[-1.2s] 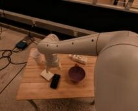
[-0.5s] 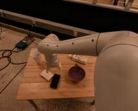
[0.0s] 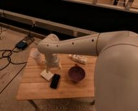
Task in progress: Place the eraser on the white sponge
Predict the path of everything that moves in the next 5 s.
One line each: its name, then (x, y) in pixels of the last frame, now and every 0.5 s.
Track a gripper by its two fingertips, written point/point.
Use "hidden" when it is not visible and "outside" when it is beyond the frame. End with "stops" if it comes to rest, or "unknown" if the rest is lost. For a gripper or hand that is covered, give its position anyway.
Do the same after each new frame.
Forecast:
black eraser: (55, 81) (55, 81) (55, 81) (55, 81) (55, 81) (55, 81) (55, 81) (55, 81) (56, 81) (56, 78) (53, 76)
robot's right gripper: (48, 73)/(62, 72) (48, 73)/(62, 72) (48, 73)/(62, 72) (48, 73)/(62, 72) (49, 75)/(61, 75) (49, 78)/(62, 77) (49, 81)/(61, 81) (50, 84)/(61, 83) (53, 83)/(60, 83) (56, 81)/(57, 81) (54, 76)/(55, 76)

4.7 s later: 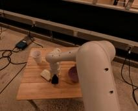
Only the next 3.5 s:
black eraser: (55, 77) (52, 75) (48, 73) (45, 74) (45, 74) (49, 72) (50, 71) (50, 72)
white sponge: (47, 75) (47, 75) (47, 75) (47, 75) (49, 74) (52, 73) stops
robot's right gripper: (56, 79)/(56, 79) (53, 75)/(54, 75) (48, 75)/(49, 74) (45, 76)/(46, 75) (42, 77)/(43, 76) (46, 75)/(54, 73) (44, 74)/(57, 71) (45, 74)/(58, 71)

